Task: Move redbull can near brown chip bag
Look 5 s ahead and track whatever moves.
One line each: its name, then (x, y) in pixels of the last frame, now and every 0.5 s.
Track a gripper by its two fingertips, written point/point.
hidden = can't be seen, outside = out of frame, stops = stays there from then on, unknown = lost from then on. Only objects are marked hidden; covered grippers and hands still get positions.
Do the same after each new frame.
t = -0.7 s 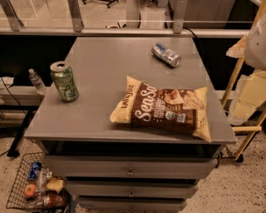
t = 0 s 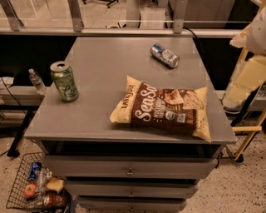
blue and silver Red Bull can: (165, 56) (165, 56) (165, 56) (165, 56) (165, 56) (165, 56) (165, 56) (165, 56) (165, 54) (163, 50) (157, 43)
robot gripper with yellow fingers: (225, 104)/(231, 43) (217, 86)/(233, 33) (208, 69)/(235, 24) (195, 57)/(227, 20) (173, 58)/(202, 27) (158, 60)/(183, 33) (154, 62)/(178, 39) (153, 62)/(174, 43) (158, 60)/(171, 46) (161, 57)/(167, 45) (157, 52)/(164, 41)

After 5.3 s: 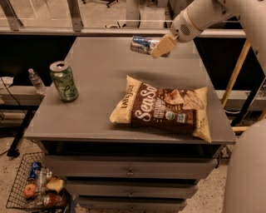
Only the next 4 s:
blue and silver Red Bull can: (150, 47) (150, 53) (150, 59) (159, 70) (161, 74) stops
robot gripper with yellow fingers: (153, 56)/(160, 43) (155, 62)/(160, 48) (156, 67)/(160, 53) (166, 77)/(167, 62) (168, 80)/(168, 64) (167, 80)/(167, 64) (167, 81)/(166, 61) (167, 84)/(166, 57) (168, 86)/(165, 53)

